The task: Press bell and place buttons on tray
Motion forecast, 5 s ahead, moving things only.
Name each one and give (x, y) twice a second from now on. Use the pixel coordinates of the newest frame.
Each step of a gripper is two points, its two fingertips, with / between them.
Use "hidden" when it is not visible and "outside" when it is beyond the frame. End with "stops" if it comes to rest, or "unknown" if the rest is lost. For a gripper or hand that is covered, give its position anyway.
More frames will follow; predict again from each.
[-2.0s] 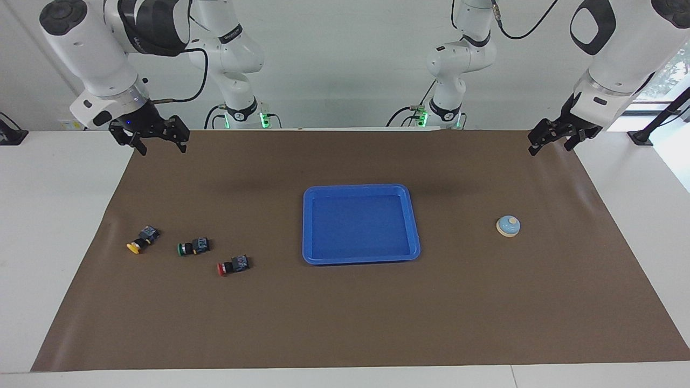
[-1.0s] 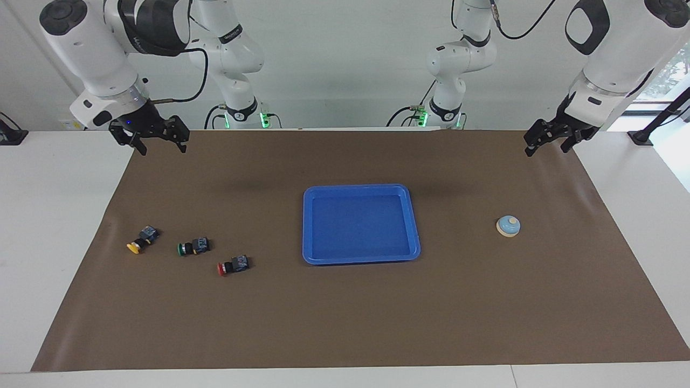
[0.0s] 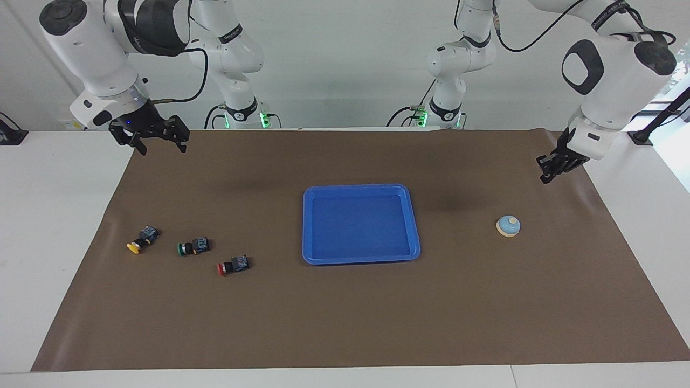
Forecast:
robot's left gripper: (548, 179)/(548, 179) (526, 204)/(526, 204) (519, 210)/(519, 210) (516, 218)/(516, 218) (516, 220)/(516, 219) (525, 208)/(533, 206) (521, 184)/(551, 180) (522, 163)/(553, 159) (519, 153)/(551, 148) stops
robot's right gripper: (146, 152)/(183, 149) (146, 152)/(183, 149) (146, 152)/(183, 149) (146, 152)/(183, 149) (146, 152)/(183, 149) (146, 152)/(183, 149) (135, 151)/(171, 150) (125, 184)/(161, 184) (132, 217)/(160, 223) (127, 222)/(152, 231) (127, 231)/(152, 241)

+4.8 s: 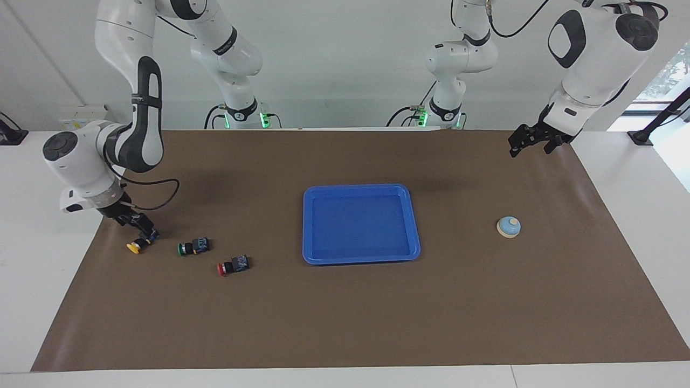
yellow push button: (142, 239) (142, 239) (148, 237) (189, 227) (268, 211) (312, 210) (321, 215) stops
robot's right gripper: (125, 228)/(149, 238) (130, 232)/(154, 241) (140, 237)/(152, 240) (188, 224)/(202, 224) (291, 203)/(305, 200) (318, 209)/(331, 206) (313, 212)/(331, 209) (273, 211)/(304, 206) (192, 219)/(224, 216) (182, 224)/(214, 223) (166, 226)/(197, 230)

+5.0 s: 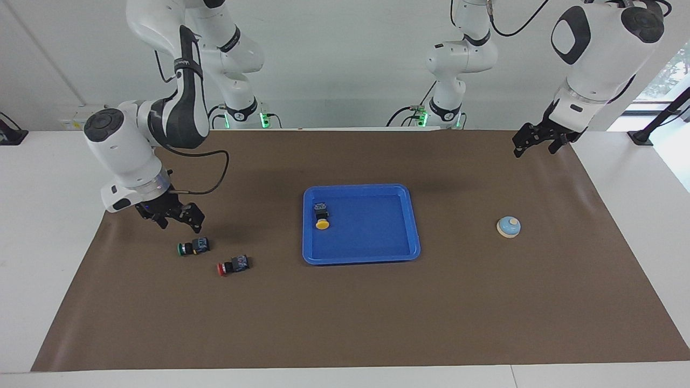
green push button: (193, 247) (193, 247) (193, 247) (193, 245) (199, 239) (233, 225) (297, 208) (343, 200) (344, 211) (346, 213) (349, 217)
robot's right gripper: (167, 226)/(197, 231) (181, 227)/(196, 247) (193, 231)/(200, 255) (194, 235)/(199, 252) (198, 234)/(202, 244) (237, 217)/(247, 224) (321, 189)/(334, 191) (346, 199)/(359, 198) (338, 208)/(350, 207) (334, 208)/(361, 205) (270, 215)/(302, 217)

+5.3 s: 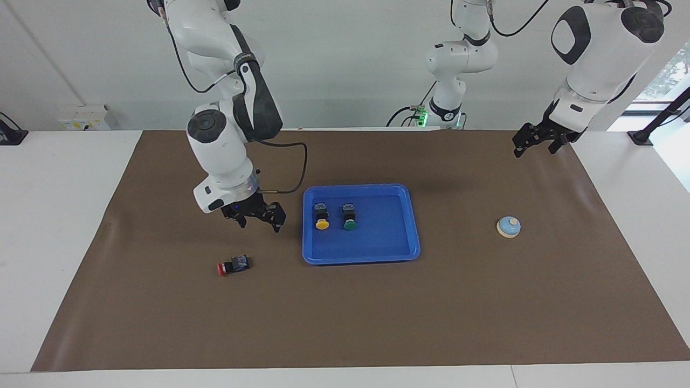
red push button: (233, 265) (233, 265) (233, 265) (233, 265) (233, 265) (233, 266) (237, 265) (312, 232) (375, 203) (378, 203) (385, 207)
robot's right gripper: (245, 225)/(276, 229) (221, 231)/(251, 237) (226, 229)/(247, 246) (236, 241)/(243, 266) (230, 245)/(235, 271) (236, 252)/(241, 276) (251, 256)/(255, 267) (352, 220)/(363, 226) (362, 200)/(375, 199) (371, 199)/(384, 197) (378, 205)/(391, 202)

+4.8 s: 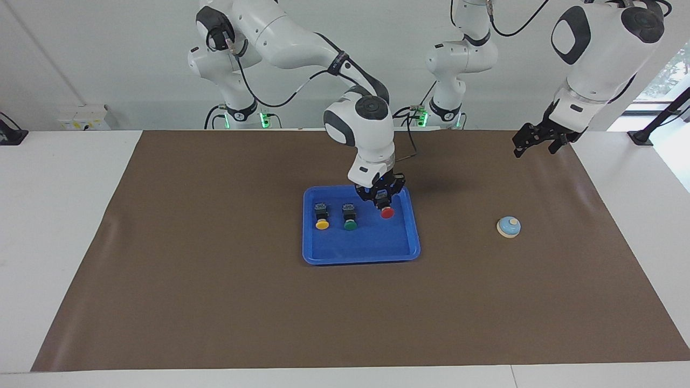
robot's left gripper: (520, 154)/(552, 149) (520, 154)/(552, 149) (520, 154)/(552, 149) (520, 154)/(552, 149) (520, 154)/(552, 149) (520, 154)/(552, 149) (523, 153)/(554, 148) (524, 165)/(547, 162) (524, 178)/(524, 178) (516, 204)/(516, 204) (518, 207)/(519, 207)
robot's right gripper: (376, 204)/(389, 201) (380, 203)/(394, 199) (372, 200)/(401, 193) (305, 201)/(339, 194) (204, 183)/(244, 184) (171, 176)/(209, 178) (160, 159)/(198, 162) (153, 158)/(189, 162) (150, 160)/(186, 164) (143, 160)/(179, 166) (143, 160)/(178, 166)

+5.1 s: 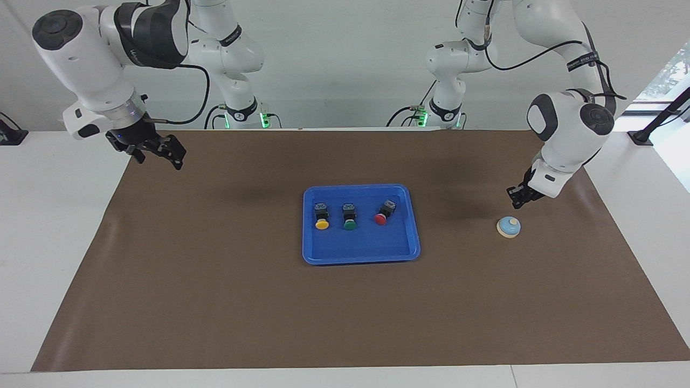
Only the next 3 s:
robot's left gripper: (518, 209)/(518, 209) (522, 219)/(522, 219) (518, 222)/(519, 222) (520, 216)/(533, 214) (524, 174)/(555, 170) (522, 159)/(554, 155) (515, 156)/(547, 153)

